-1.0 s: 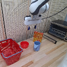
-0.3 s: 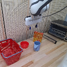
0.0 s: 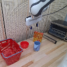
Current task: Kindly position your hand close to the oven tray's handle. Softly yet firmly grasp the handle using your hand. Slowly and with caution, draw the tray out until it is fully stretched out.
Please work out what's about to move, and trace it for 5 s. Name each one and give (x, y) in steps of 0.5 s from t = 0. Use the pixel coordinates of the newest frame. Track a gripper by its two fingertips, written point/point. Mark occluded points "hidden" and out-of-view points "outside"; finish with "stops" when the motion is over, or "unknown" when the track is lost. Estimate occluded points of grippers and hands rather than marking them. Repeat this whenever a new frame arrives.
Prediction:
gripper: (37, 26)/(32, 28) (38, 25)/(33, 28) (38, 24)/(34, 28) (42, 24)/(38, 28) (47, 23)/(43, 28) (51, 24)/(48, 28) (54, 25)/(50, 30) (56, 26)/(53, 30) (57, 29)/(54, 33) (58, 30)/(54, 34) (60, 31)/(56, 34)

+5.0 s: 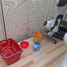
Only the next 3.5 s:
dark metal oven tray: (61, 31) (61, 31) (61, 31) (60, 31) (59, 31) (58, 32) (58, 32) (58, 32)
gripper: (60, 31)/(56, 34) (60, 31)/(56, 35) (59, 31)/(57, 34) (59, 32)/(59, 32) (58, 32)/(58, 32) (55, 33)/(54, 33) (54, 33)/(53, 34) (53, 31)/(51, 35)

